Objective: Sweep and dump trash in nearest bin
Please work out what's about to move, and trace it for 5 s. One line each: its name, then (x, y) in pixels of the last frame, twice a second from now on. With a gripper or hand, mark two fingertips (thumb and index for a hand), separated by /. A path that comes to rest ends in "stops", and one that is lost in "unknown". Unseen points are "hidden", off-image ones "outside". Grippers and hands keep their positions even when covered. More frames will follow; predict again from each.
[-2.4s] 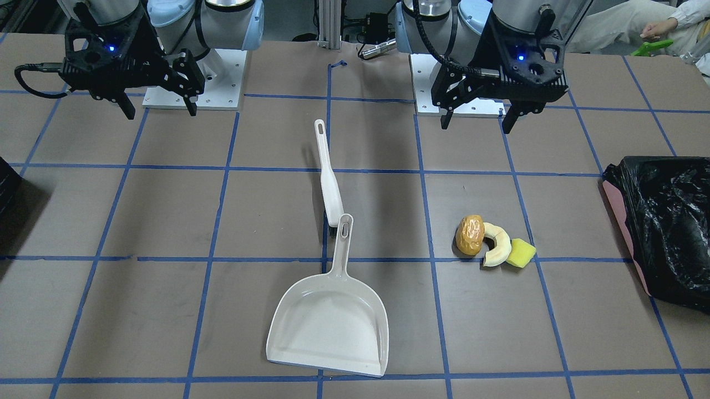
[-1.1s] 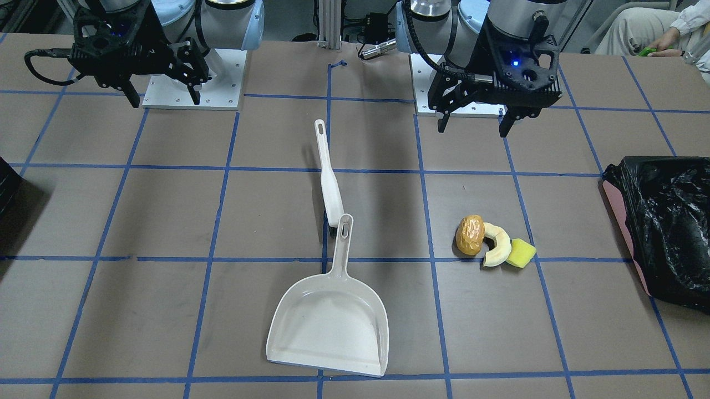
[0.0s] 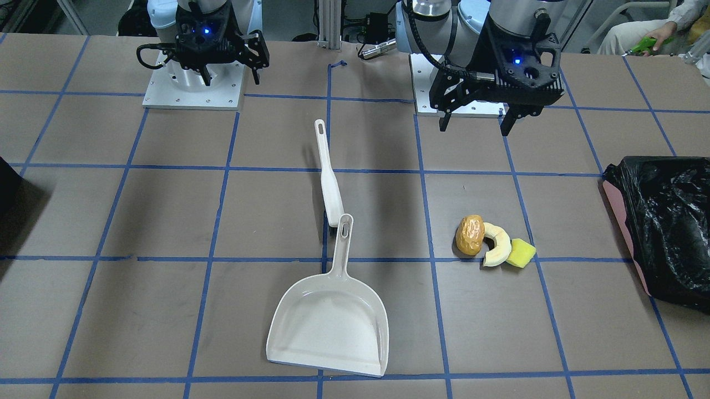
white dustpan: (330, 316) (330, 316) (330, 316) (330, 316) (330, 316) (330, 316) (330, 316) (330, 316) (330, 316) (334, 317) (356, 309)
background person's hand: (645, 39)/(641, 44) (633, 33)/(630, 39) (622, 28)/(619, 33) outside outside outside outside outside outside outside outside
robot's left gripper: (499, 134)/(443, 130) (501, 136)/(445, 132) (511, 176)/(453, 172) (514, 195)/(455, 192) (499, 218)/(443, 219) (438, 259)/(387, 262) (385, 252)/(340, 250) (364, 252)/(323, 245) (354, 252)/(316, 245) (343, 249)/(329, 246) (377, 242)/(362, 237)
robot's right gripper: (256, 84)/(211, 84) (286, 96)/(244, 96) (305, 110)/(264, 110) (309, 111)/(270, 111) (310, 115)/(271, 114) (318, 121)/(280, 120) (334, 124)/(298, 125) (340, 132)/(305, 135) (337, 135)/(306, 138) (335, 138)/(308, 141) (329, 141)/(311, 142)

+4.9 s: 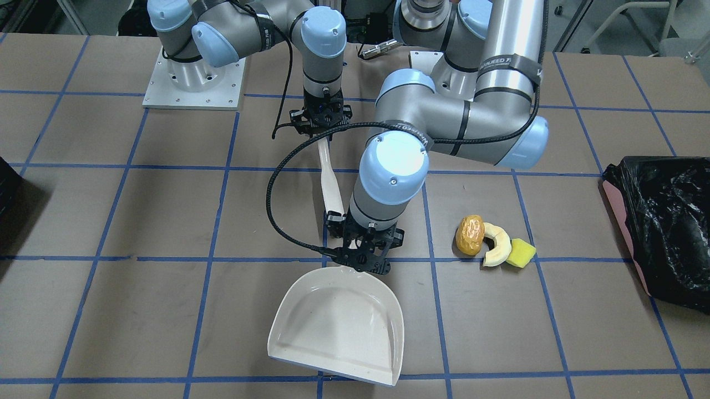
white hand brush: (330, 178) (331, 182) (332, 185) (331, 191) (328, 198) (324, 206) (320, 222) (316, 238) (317, 254) (338, 265) (359, 277)
white dustpan: (338, 318) (414, 281) (489, 245) (539, 227) (563, 228) (586, 229) (583, 234) (579, 240) (575, 244) stops
robot's left gripper: (365, 246)/(350, 242) (429, 223)/(413, 217) (526, 189)/(511, 178) (635, 171)/(624, 157) (682, 197)/(675, 182) (665, 221)/(660, 207) (654, 232)/(650, 219) (651, 235)/(646, 221) (652, 237)/(647, 223) (649, 239)/(645, 225) (645, 239)/(641, 226)
robot's right gripper: (330, 140)/(311, 142) (327, 141)/(315, 142) (326, 142)/(316, 142) (332, 144)/(321, 145) (333, 147)/(322, 147) (327, 153)/(315, 153) (315, 162)/(302, 162) (315, 175)/(302, 175) (318, 186)/(305, 187) (323, 196)/(310, 196) (361, 211)/(348, 211)

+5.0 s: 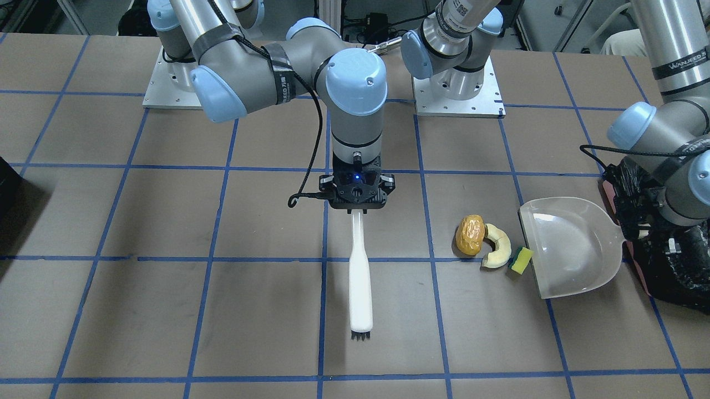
white hand brush: (359, 277) (393, 276) (421, 269) (436, 249) (457, 240) (481, 237) (505, 234) (526, 230) (541, 226) (553, 222) (508, 219)
orange-brown bread roll: (470, 235) (470, 235) (470, 235) (470, 235) (483, 231) (503, 224) (522, 218) (541, 214) (556, 213) (567, 213) (561, 217)
pale curved fruit slice: (497, 246) (497, 246) (497, 246) (497, 246) (506, 246) (520, 246) (533, 246) (552, 243) (570, 240) (583, 238) (582, 240)
yellow-green sponge: (520, 259) (520, 259) (520, 259) (520, 259) (528, 261) (539, 264) (551, 267) (559, 268) (569, 267) (582, 264) (581, 266)
robot's right gripper: (363, 212)/(350, 212) (404, 222)/(392, 222) (421, 211)/(409, 211) (439, 190)/(428, 190) (453, 183)/(442, 183) (478, 183)/(467, 184) (504, 185)/(493, 185) (521, 181)/(510, 182) (539, 175)/(527, 177) (549, 170)/(538, 172) (535, 175)/(523, 177)

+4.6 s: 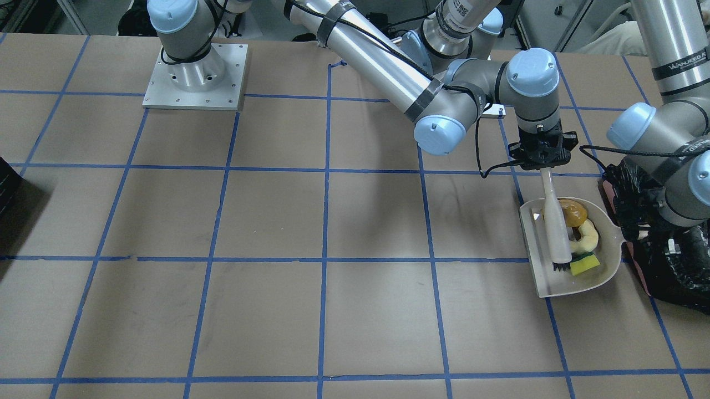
white hand brush: (556, 221) (495, 219) (435, 217) (381, 212) (354, 200) (327, 188) (318, 182) (317, 179) (316, 179) (321, 179) (323, 179)
white dustpan: (571, 246) (570, 249) (568, 252) (571, 254) (590, 247) (610, 241) (647, 218) (683, 191) (699, 172) (702, 174) hidden
orange-brown bread roll: (569, 213) (559, 218) (548, 223) (544, 225) (564, 216) (584, 207) (629, 183) (677, 162) (705, 160) (708, 165) (701, 180)
pale curved fruit slice: (586, 237) (581, 241) (576, 244) (576, 246) (593, 239) (611, 233) (655, 211) (693, 192) hidden hidden hidden
yellow-green sponge: (585, 264) (581, 267) (577, 270) (578, 271) (601, 264) (624, 256) (669, 235) (706, 216) hidden hidden hidden
robot's left gripper: (645, 240)/(640, 226) (644, 240)/(640, 227) (644, 242)/(640, 228) (635, 248)/(630, 235) (629, 245)/(623, 231) (659, 232)/(651, 218) outside/(702, 189) outside outside outside outside
robot's right gripper: (550, 168)/(538, 170) (528, 177)/(516, 179) (457, 170)/(445, 172) (375, 159)/(364, 160) (339, 139)/(328, 138) (327, 138)/(316, 137) (327, 135)/(316, 135) (323, 134)/(312, 133) (322, 134)/(312, 134) (324, 135)/(314, 135) (330, 135)/(320, 135)

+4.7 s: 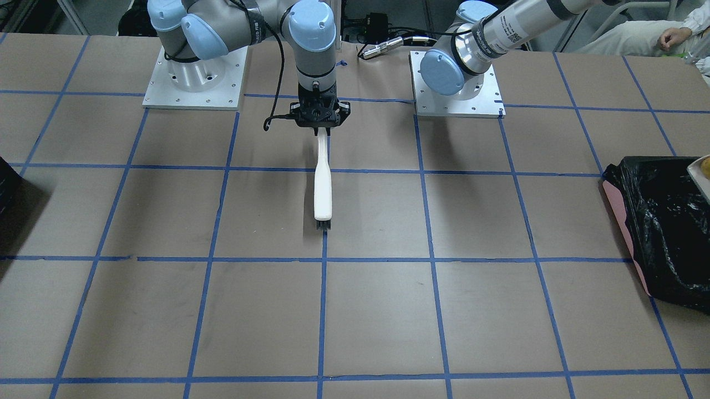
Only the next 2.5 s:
orange-brown bread roll: (708, 167) (695, 192) (682, 216) (672, 235) stops
robot's right gripper: (328, 135)/(318, 135) (329, 135)/(319, 135) (328, 134)/(318, 134) (332, 134)/(318, 134) (348, 130)/(312, 132) (346, 117)/(306, 120)

